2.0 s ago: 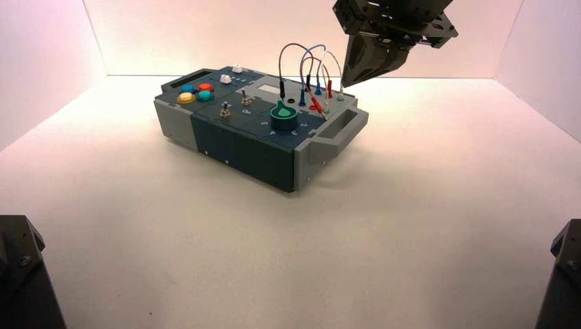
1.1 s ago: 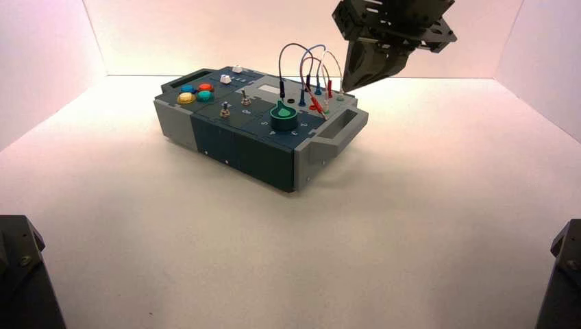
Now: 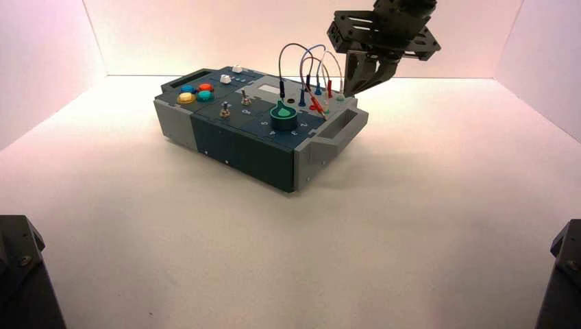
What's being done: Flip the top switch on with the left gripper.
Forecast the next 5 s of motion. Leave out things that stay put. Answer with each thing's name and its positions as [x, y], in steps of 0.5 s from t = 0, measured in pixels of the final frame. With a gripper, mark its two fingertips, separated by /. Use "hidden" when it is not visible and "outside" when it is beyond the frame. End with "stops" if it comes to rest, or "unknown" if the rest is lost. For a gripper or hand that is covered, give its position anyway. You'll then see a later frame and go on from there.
robot's left gripper: outside outside outside outside outside outside [196, 22]/[225, 19] [207, 36]/[234, 35] [201, 58]/[223, 58] [216, 66]/[219, 66] [222, 77]/[223, 77]
robot's right gripper: [348, 91]/[348, 91] [339, 94]/[340, 94] [338, 103]/[339, 103] [341, 108]/[341, 108] [342, 116]/[343, 116] [341, 121]/[341, 121] [337, 117]/[337, 117] stops

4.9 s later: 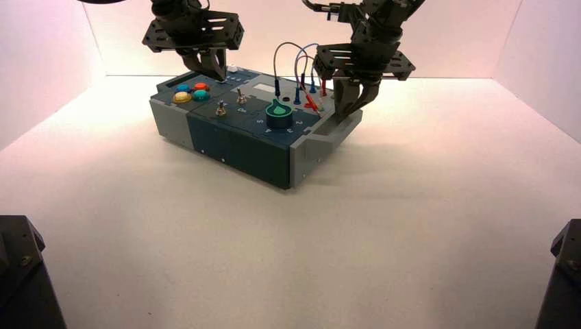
robot's left gripper: [222, 76]/[222, 76] [226, 79]/[227, 79] [227, 82]/[227, 82] [237, 81]/[238, 81] [236, 85]/[237, 85] [238, 89]/[239, 89] [265, 81]/[265, 81] [261, 73]/[261, 73] [242, 77]/[242, 77] [227, 78]/[227, 78] [227, 78]/[227, 78]

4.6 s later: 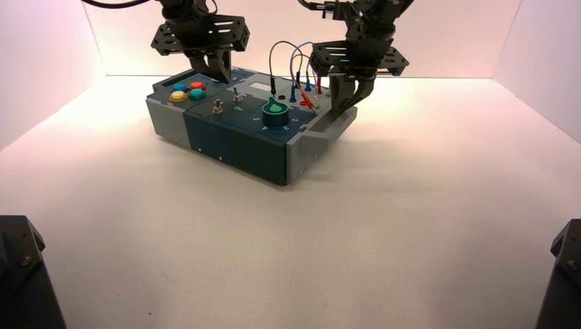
robot's left gripper: [226, 78]/[227, 78] [230, 80]/[230, 80] [229, 87]/[229, 87] [240, 78]/[240, 78] [250, 79]/[250, 79] [232, 70]/[232, 70] [228, 77]/[228, 77] [227, 81]/[228, 81] [229, 87]/[229, 87] [235, 81]/[235, 81] [235, 82]/[235, 82]

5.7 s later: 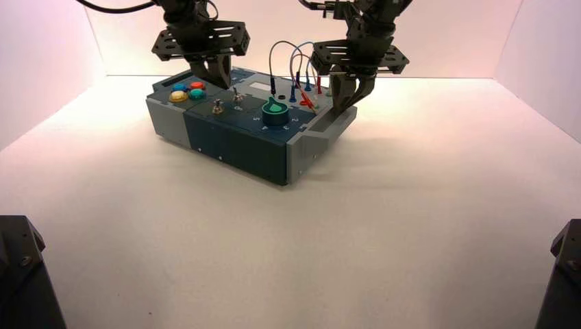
robot's left gripper: [227, 84]/[227, 84] [238, 84]/[238, 84] [231, 84]/[231, 84] [229, 91]/[229, 91] [230, 89]/[230, 89] [233, 88]/[233, 88] [267, 73]/[267, 73] [254, 72]/[255, 72] [241, 77]/[241, 77] [231, 84]/[231, 84] [242, 79]/[242, 79]

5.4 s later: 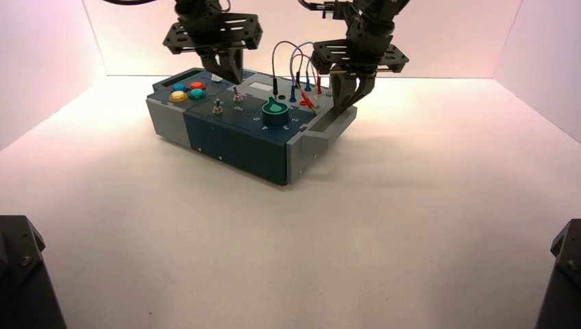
robot's left gripper: [237, 78]/[237, 78] [228, 79]/[228, 79] [227, 85]/[227, 85] [232, 89]/[232, 89] [239, 87]/[239, 87] [241, 86]/[241, 86] [260, 78]/[260, 78] [260, 76]/[260, 76] [249, 55]/[249, 55] [240, 51]/[240, 51] [221, 38]/[221, 38]

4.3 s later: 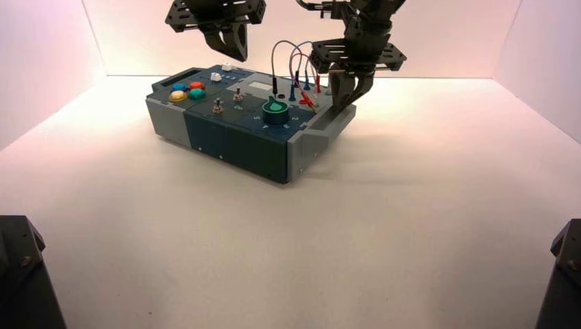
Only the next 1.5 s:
robot's left gripper: [243, 55]/[243, 55] [230, 41]/[230, 41] [214, 40]/[214, 40] [202, 36]/[202, 36]
robot's right gripper: [336, 108]/[336, 108] [336, 107]/[336, 107] [330, 88]/[330, 88] [327, 81]/[327, 81]

